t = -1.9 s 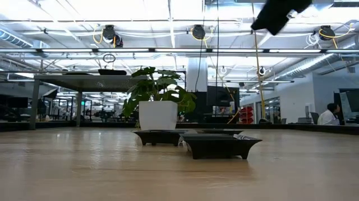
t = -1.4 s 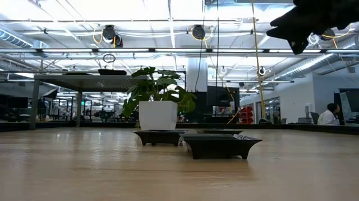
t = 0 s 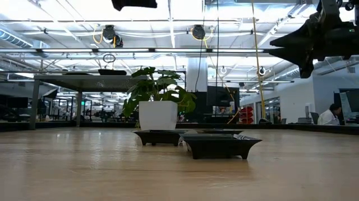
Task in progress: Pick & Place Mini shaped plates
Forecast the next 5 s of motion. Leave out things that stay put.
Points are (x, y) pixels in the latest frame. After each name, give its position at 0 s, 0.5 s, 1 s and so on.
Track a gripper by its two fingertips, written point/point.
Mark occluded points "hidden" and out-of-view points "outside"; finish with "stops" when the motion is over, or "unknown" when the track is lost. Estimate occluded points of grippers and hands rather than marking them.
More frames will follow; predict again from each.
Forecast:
small black footed plate: (160, 137) (160, 137) (161, 137) (166, 135) (170, 132) (167, 114) (160, 85) (153, 56) hidden hidden hidden
robot's left gripper: (159, 5)/outside (158, 44)/(149, 35) (165, 105)/(155, 107) (166, 137)/(155, 148) (163, 144)/(160, 147) (186, 51)/(186, 51) outside (162, 42)/(162, 42) (150, 59)/(150, 59) (148, 66)/(148, 66) (147, 69)/(147, 69)

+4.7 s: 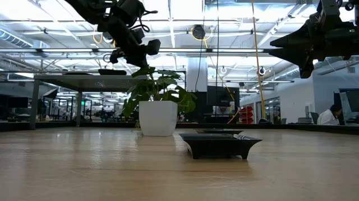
small black footed plate with label: (220, 146) (220, 146) (220, 146) (220, 146) (220, 146) (220, 146) (220, 146) (220, 146) (220, 146) (220, 145) (226, 127)
robot's left gripper: (148, 68)/(148, 68) (147, 70)/(147, 70) (147, 69)/(148, 69) (145, 71)/(147, 71) (153, 58)/(158, 59) (173, 45)/(178, 43) (193, 38)/(198, 34) (209, 76)/(214, 70) (206, 125)/(207, 123) (208, 142)/(210, 142) (227, 122)/(227, 121)

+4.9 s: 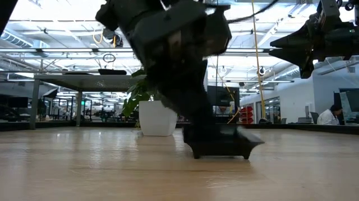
small black footed plate with label: (222, 142) (239, 65) (217, 38) (184, 46) (162, 58) (140, 69) (136, 73) hidden hidden hidden hidden
robot's left gripper: (214, 135)/(214, 135) (252, 49)/(252, 49) (211, 31)/(211, 31) (166, 49)/(166, 49) (142, 64)/(142, 64) (137, 67)/(137, 67) (136, 72)/(136, 72) (136, 73)/(138, 72) (141, 61)/(145, 59) (165, 41)/(168, 39) (193, 38)/(196, 33)

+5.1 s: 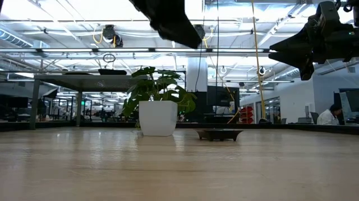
small black footed plate: (219, 135) (219, 135) (226, 128) (233, 121) (227, 22) (184, 22) (152, 52) (142, 69) (142, 71) hidden hidden
robot's left gripper: (197, 47)/(199, 43) (224, 106)/(229, 108) (218, 134)/(225, 139) (234, 118)/(234, 118) (231, 10)/(231, 10) (189, 17)/(189, 17) (154, 50)/(154, 50) (147, 69)/(147, 69) (148, 69)/(148, 69) (144, 71)/(145, 71) (143, 70)/(146, 71)

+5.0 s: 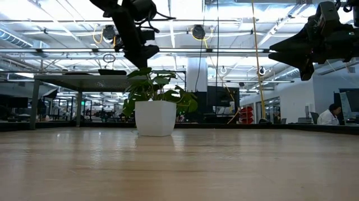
robot's left gripper: (143, 70)/(146, 71) (143, 31)/(146, 31) (96, 25)/(99, 24) (89, 39)/(92, 37) (87, 42)/(91, 39) (85, 36)/(88, 33) (86, 40)/(89, 37) stops

